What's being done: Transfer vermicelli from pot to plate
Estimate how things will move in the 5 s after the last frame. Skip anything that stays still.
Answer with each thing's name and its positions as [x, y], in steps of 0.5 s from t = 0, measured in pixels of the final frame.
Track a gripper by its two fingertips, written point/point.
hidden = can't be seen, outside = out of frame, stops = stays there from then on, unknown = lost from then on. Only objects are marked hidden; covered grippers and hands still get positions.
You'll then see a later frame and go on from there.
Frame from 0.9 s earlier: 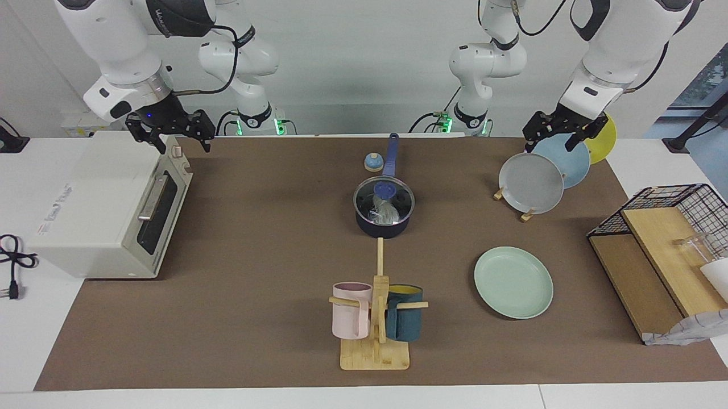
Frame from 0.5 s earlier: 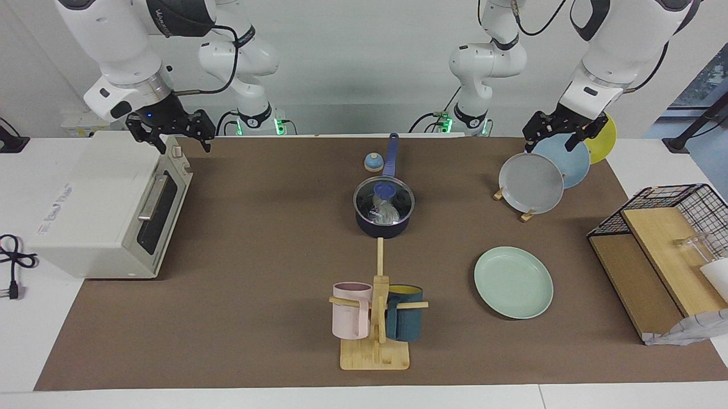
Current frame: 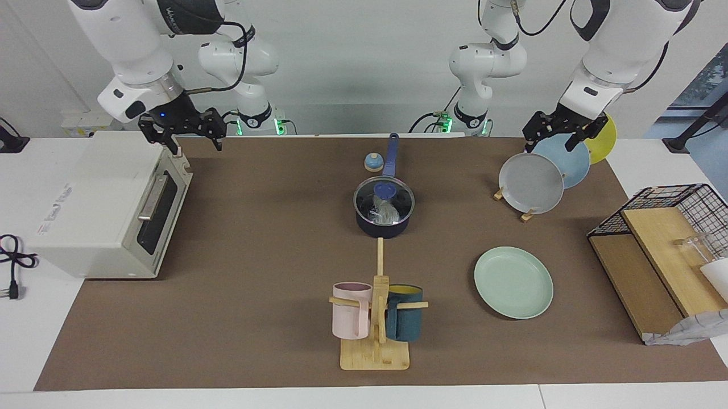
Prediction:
glass lid with blue knob: [383, 201] [383, 201] [383, 201] [383, 201] [383, 201] [383, 201] [384, 201] [379, 202] [342, 216] [283, 235] [260, 237]
robot's left gripper: [531, 150]/[568, 148] [531, 150]/[568, 148] [531, 150]/[568, 148] [531, 150]/[568, 148] [530, 150]/[567, 148] [530, 150]/[568, 148] [531, 151]/[569, 149] [533, 152]/[570, 150] [531, 153]/[569, 152] [424, 180]/[458, 179] [376, 205]/[407, 204]
robot's right gripper: [178, 151]/[219, 148] [276, 152]/[315, 150] [371, 185]/[405, 187] [375, 193]/[407, 196] [370, 191]/[401, 194] [368, 190]/[398, 193] [373, 192]/[397, 194] [373, 193]/[395, 194] [327, 208]/[351, 206] [264, 230]/[289, 225] [239, 234]/[262, 229]

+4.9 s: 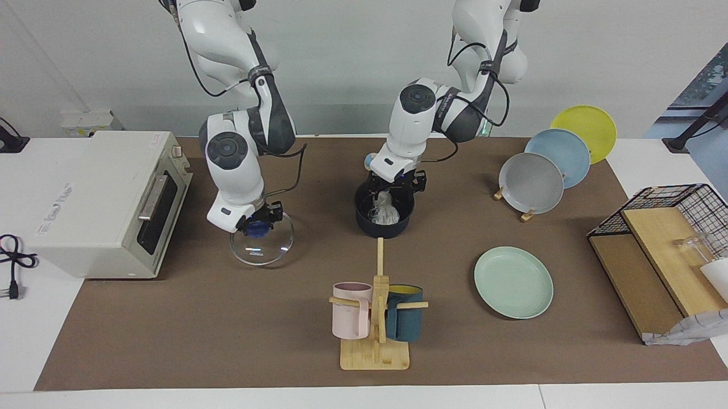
white vermicelli bundle: [384, 209] [385, 210] [385, 211] [391, 208] [417, 201] [496, 214] [520, 248] [519, 269] [517, 281] stops
robot's left gripper: [376, 200]/[407, 200] [372, 211]/[402, 211] [371, 214]/[398, 215] [384, 214]/[391, 214] [415, 192]/[421, 192] [503, 209]/[509, 209] [528, 250]/[534, 250] [520, 274]/[526, 274] [515, 273]/[536, 273] [534, 203]/[571, 202] [526, 155]/[563, 153]
robot's right gripper: [247, 233]/[270, 227] [237, 232]/[260, 227] [232, 229]/[265, 223] [195, 194]/[234, 190] [176, 155]/[218, 153] [172, 151]/[213, 150] [169, 151]/[210, 150] [167, 152]/[208, 150] [167, 152]/[208, 151] [168, 151]/[209, 150] [158, 151]/[199, 152]

